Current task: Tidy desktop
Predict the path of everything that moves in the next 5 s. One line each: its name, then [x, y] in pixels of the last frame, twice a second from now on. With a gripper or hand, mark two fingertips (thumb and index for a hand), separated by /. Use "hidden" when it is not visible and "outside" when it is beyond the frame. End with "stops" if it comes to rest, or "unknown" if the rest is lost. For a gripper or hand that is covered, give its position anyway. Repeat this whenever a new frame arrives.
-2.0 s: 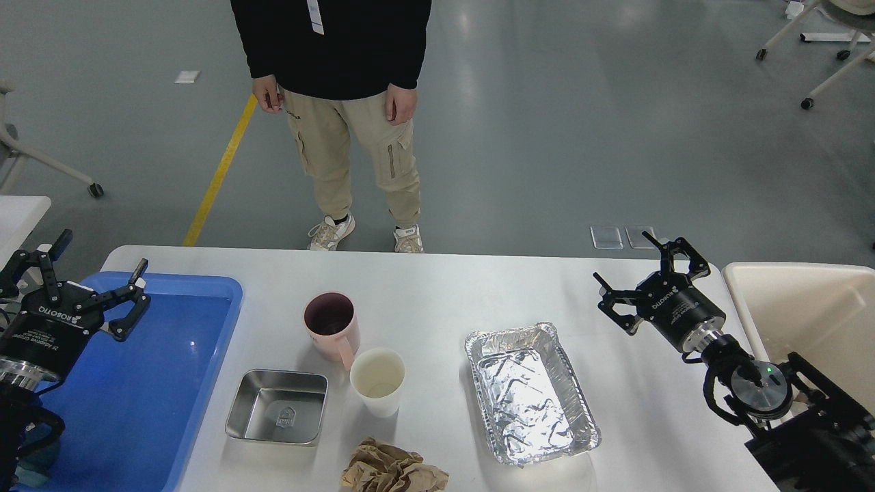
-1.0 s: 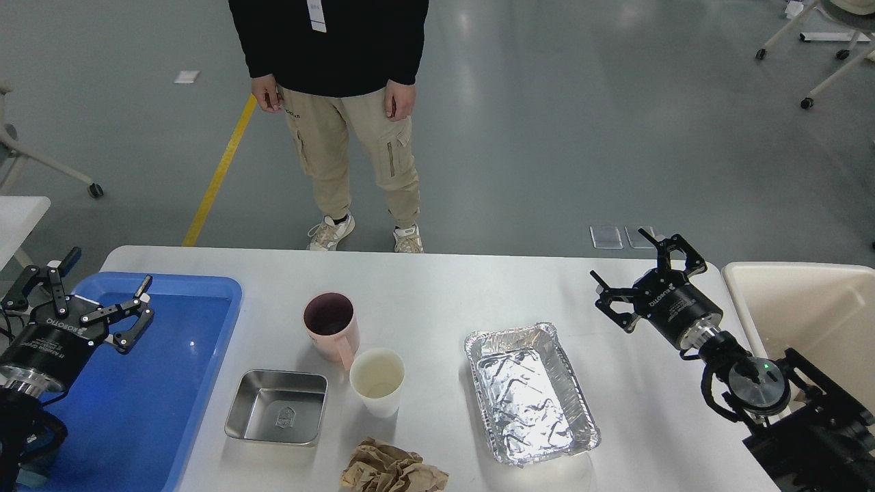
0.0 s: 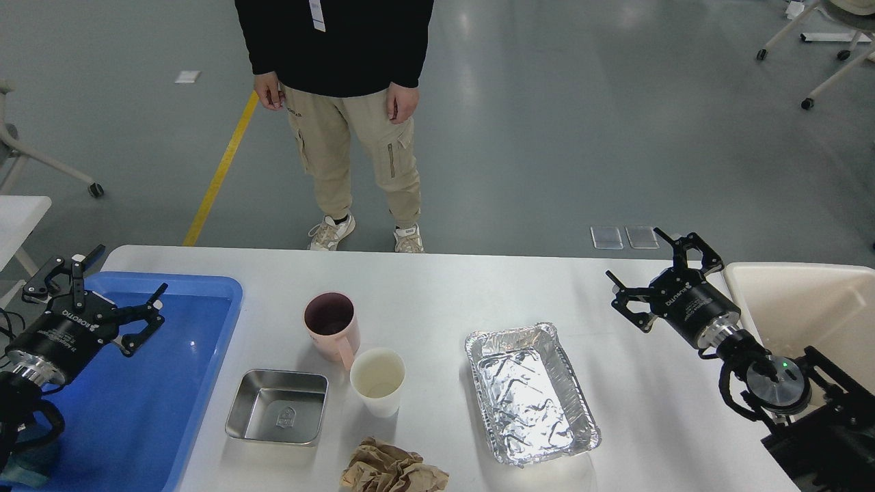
human hand on the left: [280, 102]/[278, 109] [280, 101]/[278, 108] [280, 97]/[277, 104] [271, 59]/[269, 68] [271, 67]/[270, 77] [273, 76]/[274, 86] [276, 83]/[279, 93] [276, 81]/[277, 91] [271, 71]/[273, 81] [277, 85]/[278, 93] [278, 89]/[279, 97]
human hand on the right: [390, 118]/[394, 124] [390, 116]/[394, 123] [392, 108]/[397, 117] [401, 71]/[408, 89] [395, 86]/[401, 100] [391, 99]/[396, 109] [390, 109]/[394, 116] stops
robot's left gripper: [110, 249]/[166, 283] [129, 246]/[180, 284] [133, 250]/[183, 288] [141, 236]/[191, 274] [129, 228]/[176, 271] [75, 275]/[95, 333] outside outside outside outside [41, 219]/outside
robot's right gripper: [650, 227]/[607, 266] [655, 230]/[613, 269] [655, 235]/[613, 274] [644, 237]/[602, 276] [633, 238]/[594, 279] [629, 239]/[590, 280] [623, 245]/[584, 285] [634, 251]/[595, 292] [635, 252]/[596, 293] [643, 254]/[604, 295] [628, 256]/[590, 298]

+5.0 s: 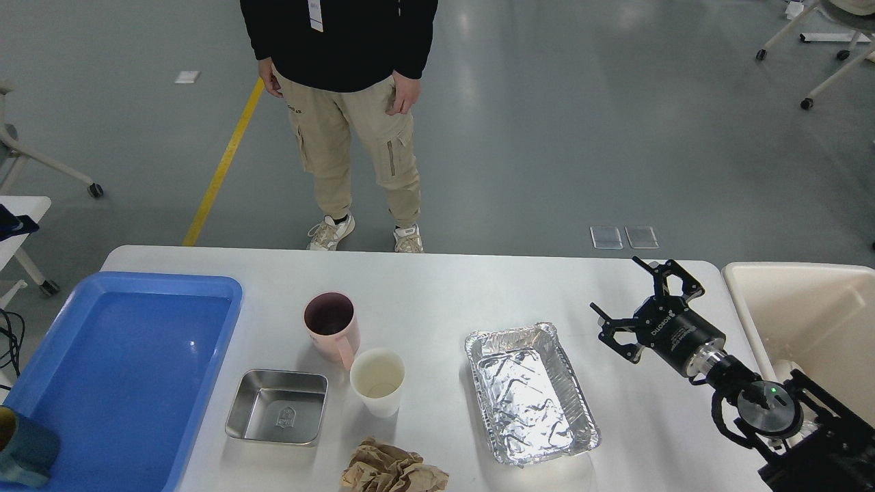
pink mug: [332, 329] [332, 329] [332, 329] [332, 329] [332, 329] [332, 329] [330, 327] [328, 340] [321, 314] [268, 302] [152, 331]
robot's left gripper: [37, 220]/outside [200, 231]/[145, 234] [305, 269]/[260, 263] [306, 296]/[262, 286] [330, 301]/[291, 287] [311, 305]/[286, 295] [307, 313]/[298, 309] [305, 318]/[305, 318] [303, 292]/[302, 292] [254, 276]/[253, 275] [116, 299]/[115, 298]
robot's right gripper: [629, 256]/[591, 298] [624, 251]/[586, 293] [620, 247]/[582, 290] [618, 246]/[580, 289] [616, 244]/[578, 288] [618, 245]/[580, 289] [619, 246]/[580, 289] [618, 245]/[579, 288] [612, 247]/[574, 291] [608, 250]/[572, 294] [605, 254]/[570, 299]

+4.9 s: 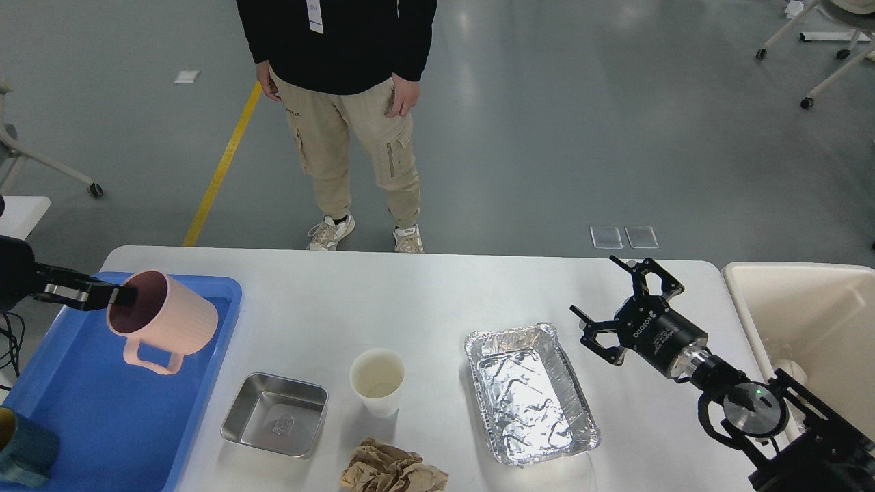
pink mug: [163, 317] [98, 400] [63, 421] [78, 426] [113, 420] stops
robot's left gripper: [134, 292]/[132, 291] [75, 363]/[73, 362] [32, 392]/[31, 391] [60, 401]/[58, 399] [93, 404]/[68, 392] [115, 377]/[69, 369] [146, 283]/[101, 305] [179, 295]/[140, 332] [99, 314]/[46, 352] [39, 313]/outside [56, 291]/[2, 336]

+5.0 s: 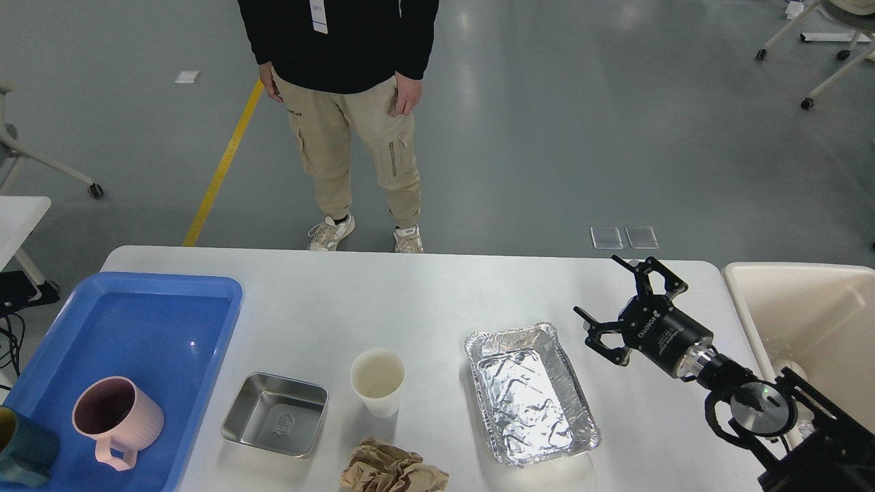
small stainless steel tray: [275, 414] [275, 414] [275, 414] [275, 414] [275, 414] [275, 414] [271, 414] [269, 426] [269, 413] [221, 357] [140, 316]
robot's left gripper: [51, 295]/outside [122, 312]/[64, 330] [196, 351]/[144, 340] [235, 383]/[188, 369] [254, 398]/[213, 380] [259, 402]/[228, 387] [243, 401]/[235, 397] [241, 404]/[241, 404] [249, 383]/[248, 382] [193, 337]/[192, 337] [98, 299]/[97, 299]

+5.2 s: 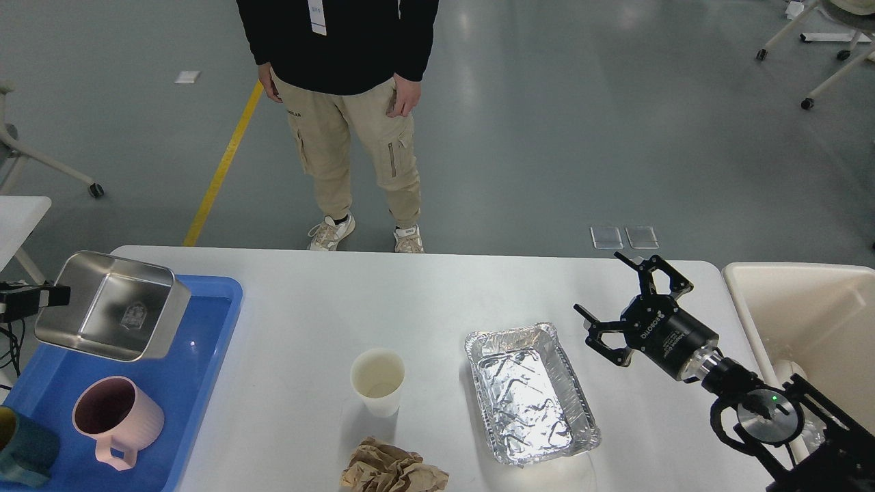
small stainless steel tray: [112, 306] [44, 274] [43, 277] [87, 300] [103, 311] [116, 316] [128, 329] [137, 339] stops
robot's left gripper: [66, 288]/[65, 288] outside outside [44, 297]/[42, 297] [56, 306]/[53, 306] [72, 313]/[68, 313] [97, 306]/[55, 310] [119, 243]/[75, 261] [205, 160]/[183, 191] [177, 151]/[179, 193] [140, 159]/[173, 208]
robot's right gripper: [611, 251]/[574, 298] [608, 252]/[571, 300] [608, 257]/[571, 305] [605, 269]/[570, 317] [605, 272]/[569, 320] [605, 270]/[570, 318] [605, 267]/[570, 315] [606, 267]/[571, 315] [613, 266]/[578, 315] stops

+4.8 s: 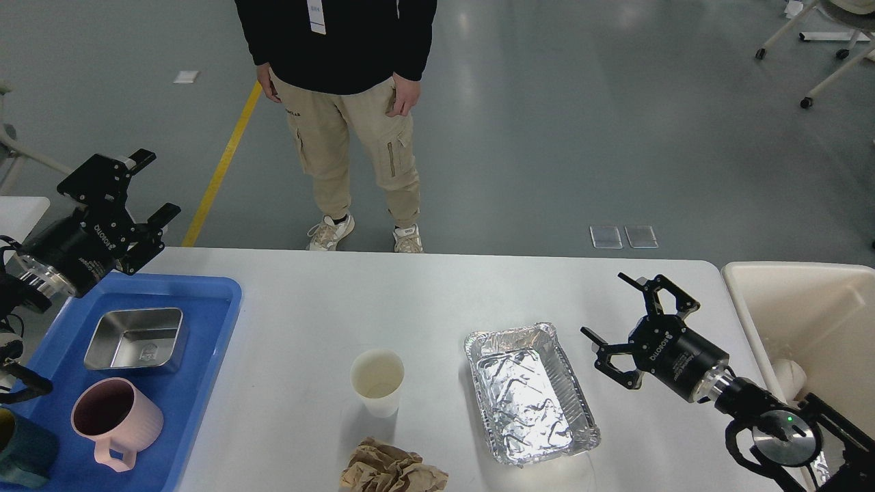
robot's left gripper: [156, 153]/[176, 203] [155, 182]/[199, 226] [174, 203]/[221, 243] [170, 221]/[218, 260] [175, 226]/[222, 267] [182, 223]/[227, 265] [187, 220]/[232, 262] [213, 220]/[256, 262] [208, 219]/[250, 261] [203, 207]/[244, 251] [185, 198]/[224, 243]
robot's right gripper: [615, 271]/[581, 321] [617, 272]/[584, 322] [624, 271]/[590, 320] [645, 271]/[612, 319] [736, 214]/[688, 258] [795, 166]/[756, 225] [805, 257]/[823, 308] outside [862, 322]/outside [766, 381]/[800, 430] [698, 438]/outside

